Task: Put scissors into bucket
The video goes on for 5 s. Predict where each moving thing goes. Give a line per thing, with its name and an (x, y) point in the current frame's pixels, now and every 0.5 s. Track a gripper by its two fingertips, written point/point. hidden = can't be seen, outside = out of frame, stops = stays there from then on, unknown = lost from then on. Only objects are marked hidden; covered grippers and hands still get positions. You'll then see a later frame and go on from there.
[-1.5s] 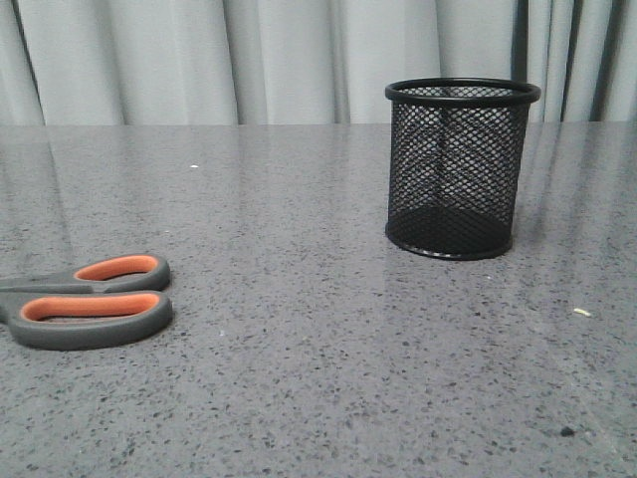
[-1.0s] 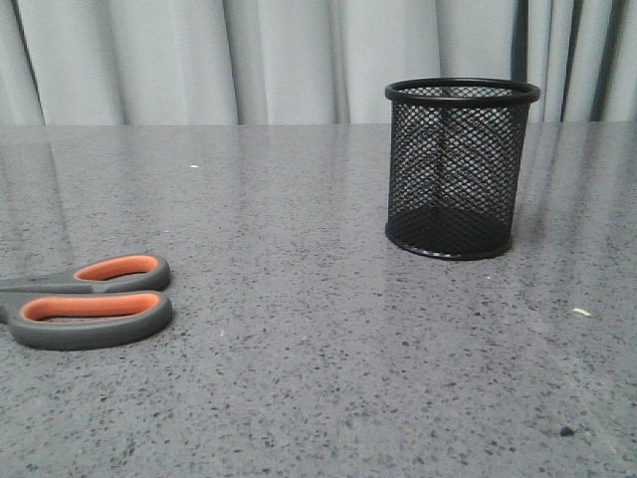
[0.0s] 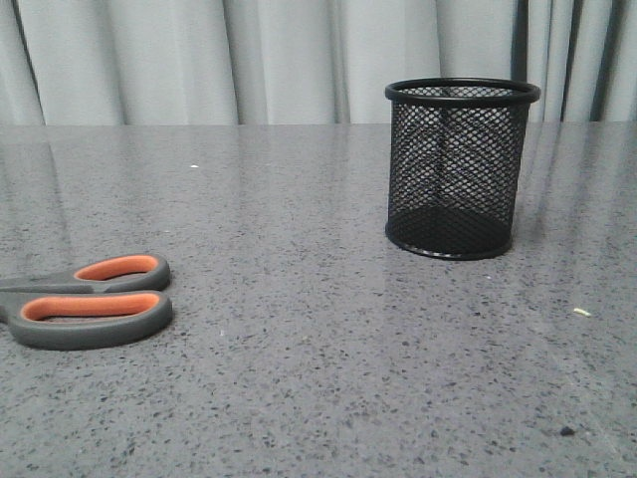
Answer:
robot's left gripper: outside outside outside outside outside outside (28, 137)/(9, 157) outside outside (2, 248)/outside (1, 276)/outside

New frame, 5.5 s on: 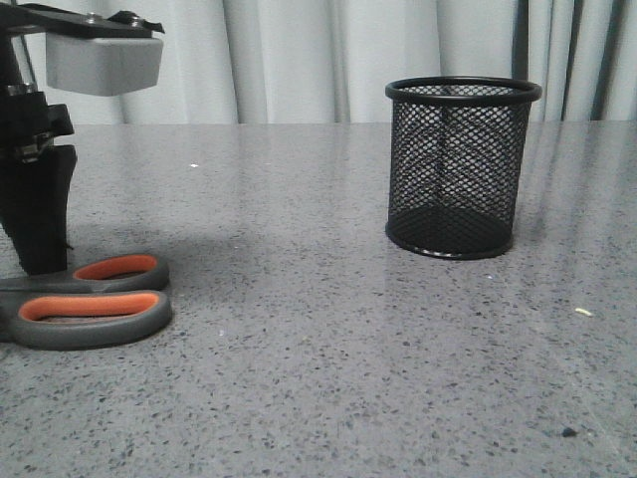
grey and orange scissors: (72, 302) (86, 264) (95, 242) hidden hidden hidden hidden hidden hidden (498, 28) (501, 62)
robot's left gripper: (2, 278)/outside outside (79, 139)/(64, 152) outside outside outside outside outside outside stops

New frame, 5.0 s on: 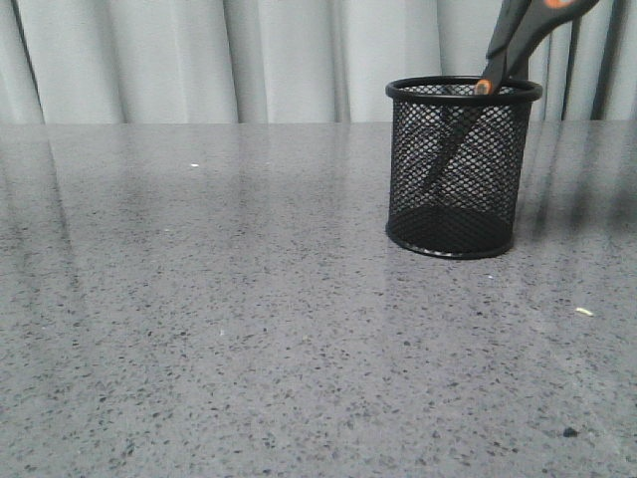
grey and orange scissors: (501, 62) (503, 76) (514, 88) stops

